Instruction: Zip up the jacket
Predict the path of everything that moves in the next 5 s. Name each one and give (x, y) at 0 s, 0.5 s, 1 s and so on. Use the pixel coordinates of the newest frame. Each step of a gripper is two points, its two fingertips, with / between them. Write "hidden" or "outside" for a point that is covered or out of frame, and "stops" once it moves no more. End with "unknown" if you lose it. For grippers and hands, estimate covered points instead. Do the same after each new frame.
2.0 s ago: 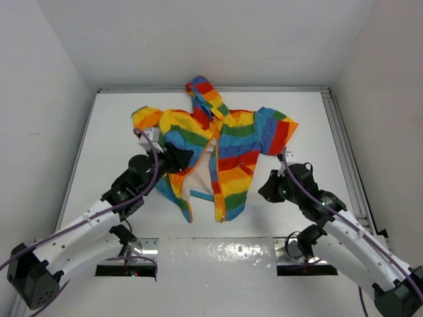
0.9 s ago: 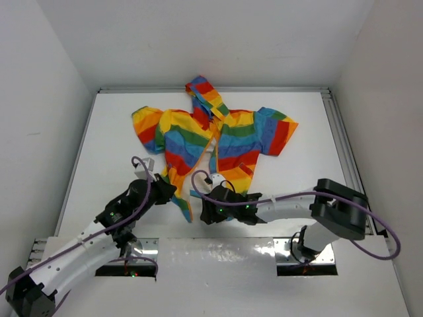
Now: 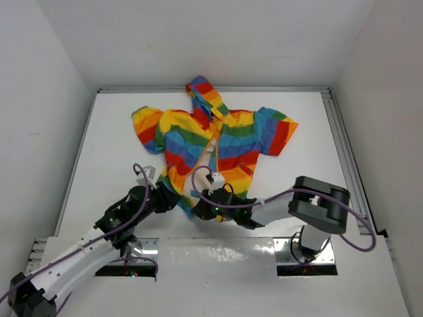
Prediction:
robot's left gripper: (172, 198)/(179, 197) (185, 198)/(192, 198) (191, 200)/(197, 200) (194, 199)/(199, 200) (196, 197)/(201, 199) (196, 195)/(202, 197) (199, 195)/(202, 196) (200, 194)/(201, 194) (192, 189)/(193, 189) stops
robot's right gripper: (192, 210)/(192, 210) (204, 200)/(204, 200) (203, 206)/(203, 206) (201, 204)/(201, 204) (201, 201)/(201, 201) (200, 199)/(200, 199) (202, 202)/(202, 202) (201, 202)/(202, 204) (203, 196)/(204, 198) (198, 195)/(205, 195) (193, 195)/(197, 195)

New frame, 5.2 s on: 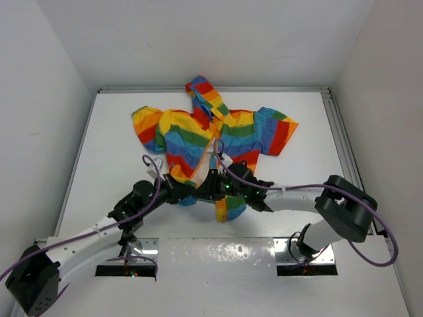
robot's right gripper: (193, 194)/(195, 194) (196, 194)/(196, 194) (195, 187)/(195, 187) (195, 185)/(195, 185) (195, 183)/(195, 183) (195, 183)/(196, 184) (218, 195)/(218, 195) (232, 214)/(232, 214) (230, 214)/(236, 213) (230, 215)/(239, 213) (228, 212)/(234, 210)

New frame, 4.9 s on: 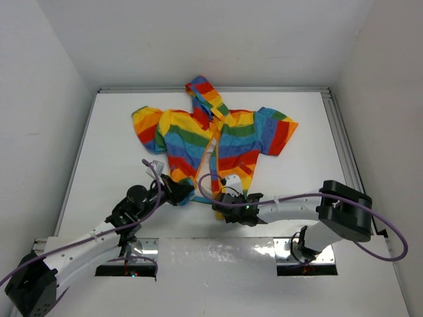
robot's left gripper: (192, 185)/(193, 186) (192, 186)/(194, 186) (192, 185)/(194, 186) (193, 186)/(194, 187) (200, 180)/(201, 181) (204, 183)/(205, 183) (206, 183)/(207, 184) (208, 182)/(209, 183) (209, 183)/(210, 183) stops
robot's right gripper: (228, 213)/(235, 211) (226, 212)/(234, 210) (228, 212)/(230, 212) (230, 213)/(230, 213) (226, 194)/(226, 194) (226, 185)/(226, 185) stops

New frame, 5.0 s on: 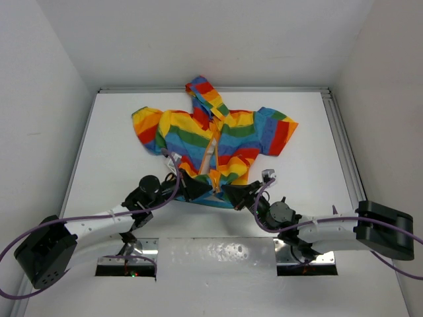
rainbow striped jacket: (214, 143) (214, 144) (214, 145) (213, 145) (213, 146) (213, 147) (213, 148) (213, 148) (213, 150) (213, 152) (213, 154)
robot's left gripper: (211, 186)/(212, 186) (212, 189)/(213, 189) (212, 194)/(213, 194) (211, 201)/(212, 201) (211, 204)/(211, 204) (210, 204)/(210, 204) (208, 204)/(209, 204) (207, 203)/(208, 203) (207, 202)/(207, 202) (207, 205)/(207, 205) (208, 206)/(208, 205)
robot's right gripper: (223, 185)/(223, 185) (222, 186)/(222, 186) (219, 192)/(223, 190) (216, 204)/(228, 203) (218, 210)/(223, 213) (210, 208)/(212, 214) (211, 208)/(213, 214) (211, 208)/(214, 214) (212, 204)/(214, 208) (213, 203)/(214, 203) (213, 201)/(213, 201)

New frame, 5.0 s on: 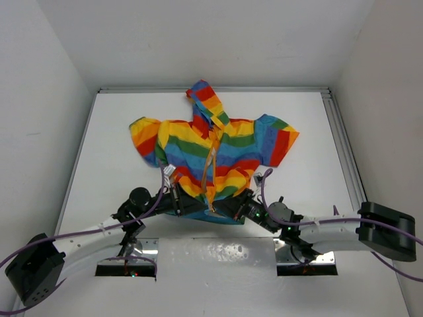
robot's left gripper: (208, 206)/(208, 206) (206, 206)/(207, 205) (207, 209)/(207, 209) (206, 215)/(207, 214) (205, 222)/(206, 222) (206, 225)/(207, 225) (208, 224)/(208, 224) stops
robot's right gripper: (213, 202)/(213, 202) (213, 199)/(213, 199) (213, 203)/(213, 203) (211, 204)/(211, 204) (215, 213)/(225, 211) (215, 220)/(215, 220) (211, 232)/(213, 224) (209, 231)/(211, 222) (209, 229)/(211, 221) (209, 227)/(211, 220) (210, 223)/(210, 223)

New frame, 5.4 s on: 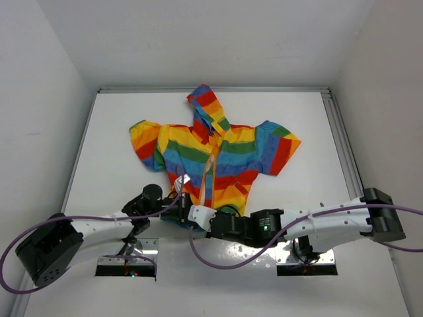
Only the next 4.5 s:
robot's right gripper: (210, 221)/(210, 221) (211, 217)/(211, 216) (213, 216)/(215, 212) (208, 223)/(210, 219) (207, 224)/(209, 220) (207, 223)/(208, 220) (206, 222)/(207, 220) (205, 218)/(205, 218) (207, 209)/(208, 207) (211, 211)/(218, 206)

